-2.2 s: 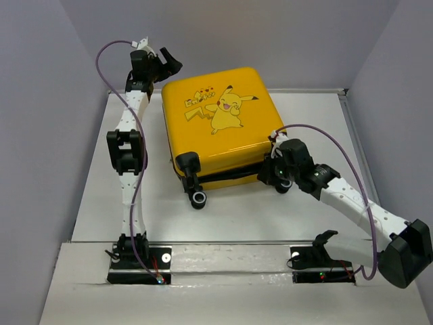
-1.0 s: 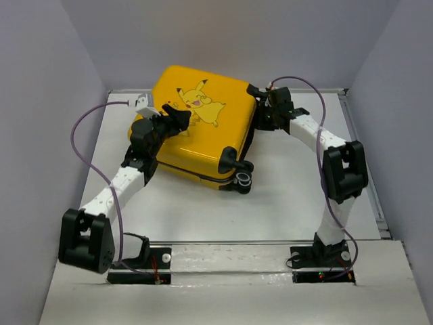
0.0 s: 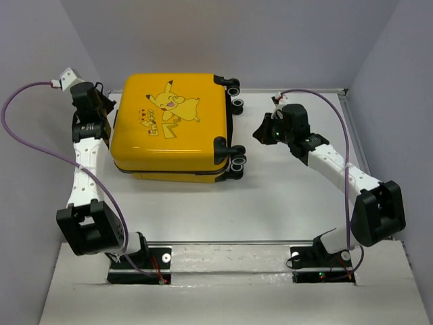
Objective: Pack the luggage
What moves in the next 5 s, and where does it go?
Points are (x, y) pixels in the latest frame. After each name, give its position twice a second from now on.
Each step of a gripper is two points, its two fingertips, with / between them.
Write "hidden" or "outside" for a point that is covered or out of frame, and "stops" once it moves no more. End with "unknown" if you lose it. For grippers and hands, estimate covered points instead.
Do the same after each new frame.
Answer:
yellow Pikachu suitcase: (173, 127) (173, 127) (192, 128) (221, 130) (225, 131) (225, 131) (222, 132) (215, 134) (210, 133) stops
robot's left gripper: (105, 99)/(105, 99) (107, 134)/(107, 134) (130, 142)/(130, 142) (161, 140)/(162, 139) (146, 60)/(156, 53) (161, 85)/(169, 79) (181, 94)/(185, 91) (149, 117)/(155, 110) (119, 68)/(137, 53) (191, 123)/(197, 124) (177, 162)/(180, 162)
robot's right gripper: (253, 134)/(253, 134) (254, 135)/(254, 135) (263, 135)/(263, 135) (275, 133)/(276, 133) (283, 155)/(283, 155) (287, 163)/(287, 163) (282, 161)/(282, 161) (278, 136)/(278, 136) (272, 123)/(292, 124) (277, 145)/(288, 145) (272, 164)/(274, 163)

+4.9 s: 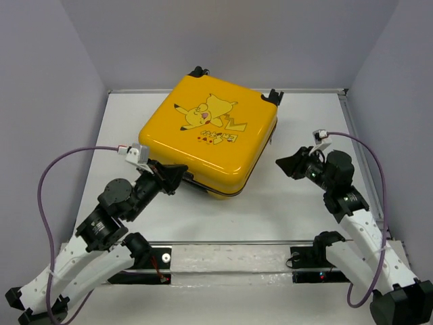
robot's left gripper: (186, 164)/(187, 164) (170, 114)/(176, 112) (139, 79)/(139, 79) (144, 100)/(144, 100) (161, 125)/(161, 125) (153, 117)/(153, 117) (129, 88)/(141, 77) (190, 144)/(199, 146) (205, 196)/(212, 198) (187, 185)/(203, 183) (179, 173)/(197, 169)
robot's right gripper: (275, 160)/(278, 160) (270, 166)/(271, 166) (272, 164)/(272, 164) (267, 155)/(267, 155) (261, 145)/(261, 145) (260, 137)/(266, 138) (265, 140)/(275, 140) (270, 162)/(270, 162) (260, 174)/(260, 174) (255, 177)/(257, 176) (249, 178)/(253, 175)

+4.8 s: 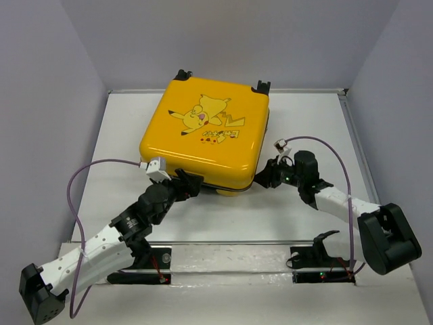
robot's left gripper: (183, 179)/(200, 176) (174, 165)/(192, 160) (175, 166)/(193, 162) (187, 183)/(203, 183) (211, 190)/(228, 193) (206, 175)/(223, 175) (201, 169)/(221, 170) (134, 97)/(154, 86) (128, 133)/(140, 119) (152, 117)/(166, 106) (145, 121)/(163, 112)
robot's right gripper: (251, 178)/(255, 176) (248, 177)/(253, 173) (245, 176)/(248, 173) (245, 175)/(245, 175) (248, 178)/(248, 178) (240, 191)/(240, 191) (221, 191)/(221, 191) (223, 192)/(223, 192) (221, 190)/(221, 190) (197, 185)/(197, 185) (176, 189)/(176, 189)

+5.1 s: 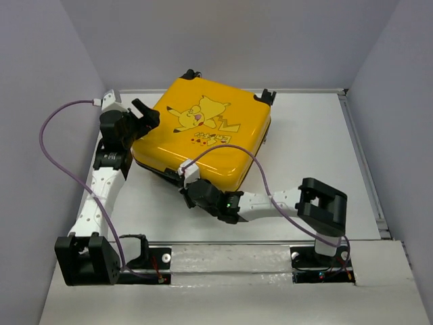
yellow Pikachu suitcase: (203, 131) (223, 133) (237, 134) (247, 132) (258, 130) (260, 129) (260, 129) (259, 128) (256, 126) (253, 124) (253, 124)
robot's left gripper: (139, 123)/(157, 112) (140, 150)/(156, 138) (171, 164)/(187, 156) (184, 164)/(201, 162) (218, 166)/(233, 168) (229, 159)/(244, 161) (213, 151)/(230, 152) (201, 166)/(220, 166) (202, 165)/(220, 164) (179, 118)/(195, 107) (181, 98)/(191, 84)
robot's right gripper: (180, 192)/(180, 192) (220, 193)/(220, 193) (258, 178)/(258, 178) (273, 179)/(273, 179) (264, 186)/(264, 186) (218, 223)/(218, 223) (260, 192)/(265, 191) (273, 185)/(285, 185) (257, 172)/(269, 169) (258, 174)/(269, 172) (250, 183)/(266, 177)

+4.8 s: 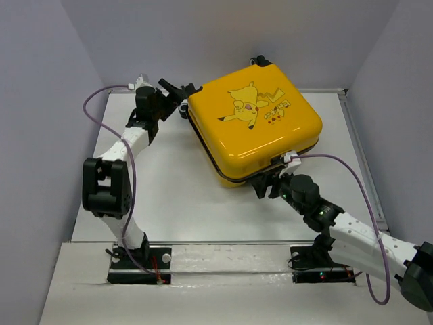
yellow Pikachu suitcase: (253, 124) (253, 124) (254, 123) (253, 121) (253, 121) (252, 121) (252, 122) (252, 122) (252, 122) (258, 122) (262, 123)
robot's left gripper: (174, 106)/(186, 93) (189, 97)/(197, 83) (194, 91)/(198, 75) (195, 78)/(195, 65) (193, 79)/(193, 66) (185, 77)/(185, 62) (181, 76)/(181, 62) (167, 93)/(176, 79) (200, 159)/(201, 158) (215, 165)/(217, 164) (226, 159)/(228, 159)
robot's right gripper: (252, 180)/(267, 175) (249, 184)/(265, 178) (248, 185)/(264, 179) (248, 186)/(265, 180) (251, 186)/(267, 180) (257, 182)/(267, 179) (258, 176)/(268, 174) (254, 171)/(264, 169) (258, 170)/(259, 170) (239, 189)/(239, 188) (213, 202)/(213, 202)

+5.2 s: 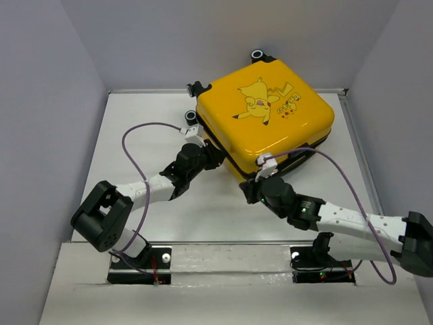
robot's left gripper: (221, 153)/(225, 152) (186, 102)/(196, 90) (197, 94)/(203, 80) (201, 83)/(204, 71) (201, 76)/(202, 68) (204, 60)/(206, 51) (197, 82)/(200, 73) (197, 85)/(199, 76) (198, 78)/(200, 69) (197, 86)/(200, 77) (188, 89)/(194, 76)
robot's right gripper: (238, 185)/(238, 185) (257, 185)/(259, 184) (250, 189)/(264, 185) (247, 191)/(265, 185) (256, 185)/(276, 180) (262, 180)/(282, 177) (275, 186)/(277, 186) (277, 183)/(283, 184) (268, 176)/(276, 176) (274, 174)/(282, 174) (276, 173)/(282, 173)

